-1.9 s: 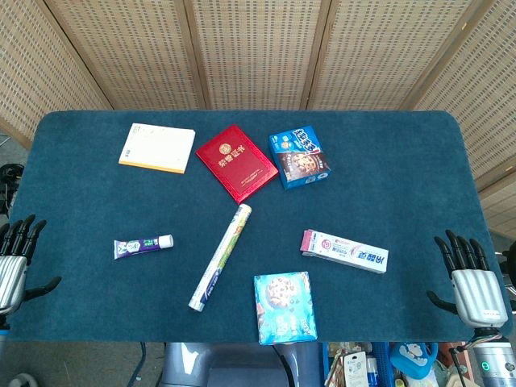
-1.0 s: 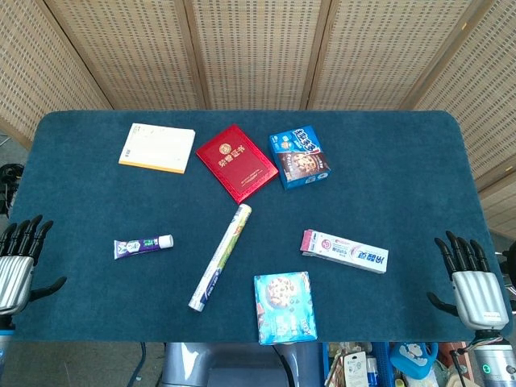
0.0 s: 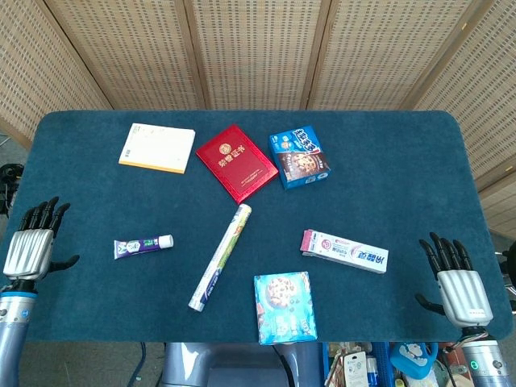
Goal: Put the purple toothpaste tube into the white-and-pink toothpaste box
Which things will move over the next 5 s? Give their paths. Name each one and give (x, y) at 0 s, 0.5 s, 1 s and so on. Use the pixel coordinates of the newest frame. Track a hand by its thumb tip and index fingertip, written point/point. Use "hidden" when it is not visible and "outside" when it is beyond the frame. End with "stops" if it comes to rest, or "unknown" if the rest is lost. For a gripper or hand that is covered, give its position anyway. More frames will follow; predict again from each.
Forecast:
purple toothpaste tube: (143, 246) (143, 246) (143, 246) (143, 246) (144, 247) (143, 244) (139, 230) (139, 230) (139, 234) (136, 234) (135, 231)
left robot hand: (78, 256)/(69, 204) (98, 256)/(96, 217) (115, 257)/(115, 224) (131, 260)/(130, 229) (136, 260)/(133, 238) (138, 256)/(133, 242) (133, 245)/(128, 234) (133, 244)/(128, 232) (130, 245)/(128, 233) (125, 245)/(124, 233) (124, 242)/(122, 230)
right robot hand: (416, 295)/(420, 240) (415, 294)/(418, 239) (412, 294)/(416, 240) (410, 296)/(414, 241) (409, 295)/(413, 241) (409, 294)/(413, 240) (409, 294)/(413, 240) (410, 294)/(414, 240) (410, 295)/(414, 240) (407, 296)/(409, 241) (386, 288)/(384, 233)

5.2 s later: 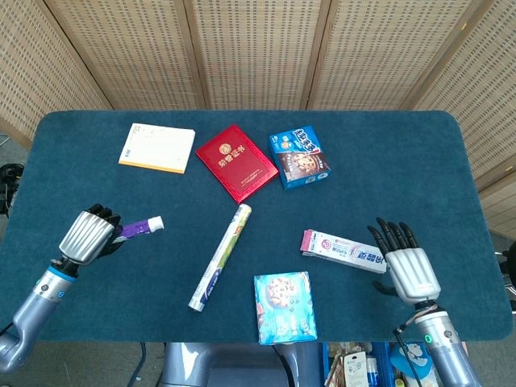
purple toothpaste tube: (135, 230) (137, 229) (134, 228) (133, 227) (134, 227) (134, 227) (138, 228) (146, 230) (160, 236) (172, 238) (181, 241)
white-and-pink toothpaste box: (345, 252) (345, 252) (345, 252) (345, 252) (345, 252) (343, 249) (332, 245) (313, 243) (301, 242) (293, 245) (288, 246)
left robot hand: (124, 240)/(122, 228) (125, 240)/(123, 228) (123, 239)/(121, 227) (122, 238)/(120, 226) (122, 238)/(121, 226) (123, 238)/(121, 226) (126, 239)/(124, 227) (134, 241)/(133, 229) (148, 247)/(146, 233) (160, 249)/(158, 234) (169, 252)/(169, 237)
right robot hand: (373, 283)/(368, 227) (343, 279)/(335, 226) (330, 276)/(323, 225) (332, 272)/(327, 223) (338, 268)/(335, 221) (339, 264)/(339, 227) (328, 259)/(332, 229) (310, 257)/(314, 226) (299, 257)/(302, 224) (291, 260)/(293, 227) (286, 262)/(288, 228)

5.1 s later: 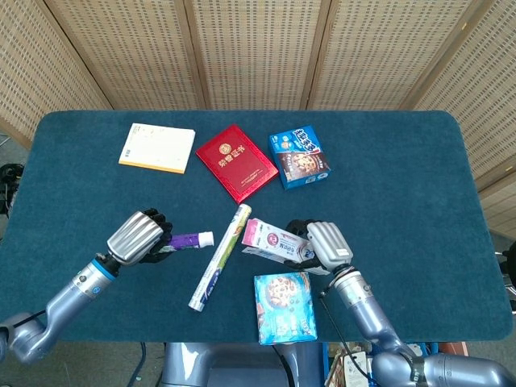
purple toothpaste tube: (183, 242) (192, 241) (196, 245) (197, 251) (201, 252) (211, 253) (217, 256) (221, 258) (227, 259) stops
white-and-pink toothpaste box: (287, 246) (282, 252) (277, 256) (275, 255) (272, 256) (270, 261) (268, 265) (266, 268) (264, 269) (264, 262) (261, 260)
left robot hand: (171, 252)/(171, 238) (181, 252)/(181, 237) (184, 255)/(184, 240) (185, 260)/(185, 244) (189, 262)/(190, 246) (199, 263)/(199, 247) (205, 267)/(206, 250) (208, 267)/(209, 250) (213, 267)/(216, 249) (218, 268)/(222, 248) (214, 263)/(241, 206)
right robot hand: (285, 262)/(287, 228) (281, 268)/(282, 235) (275, 272)/(276, 238) (273, 271)/(273, 238) (271, 273)/(271, 239) (269, 278)/(268, 243) (266, 281)/(265, 247) (264, 284)/(262, 249) (262, 285)/(259, 250) (259, 278)/(256, 243) (258, 277)/(255, 242)

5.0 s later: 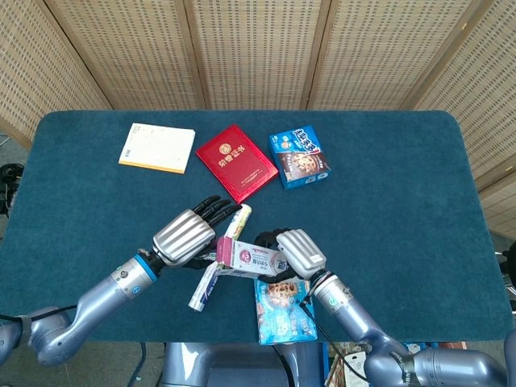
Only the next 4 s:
purple toothpaste tube: (228, 256) (224, 249) (228, 240) hidden hidden hidden hidden hidden hidden
white-and-pink toothpaste box: (261, 260) (261, 257) (270, 243) (295, 223) (321, 215) (342, 226) (358, 244) (360, 255) (359, 257)
left robot hand: (214, 263)/(241, 206) (211, 260)/(237, 198) (207, 260)/(232, 201) (193, 262)/(213, 205) (181, 265)/(198, 207) (170, 266)/(185, 209) (153, 268)/(167, 213) (136, 269)/(147, 214) (112, 276)/(116, 221)
right robot hand: (258, 277)/(255, 242) (261, 274)/(259, 240) (270, 261)/(271, 227) (291, 239)/(300, 205) (316, 230)/(326, 198) (339, 242)/(344, 210) (355, 258)/(356, 227) (361, 270)/(360, 228) (368, 274)/(363, 223)

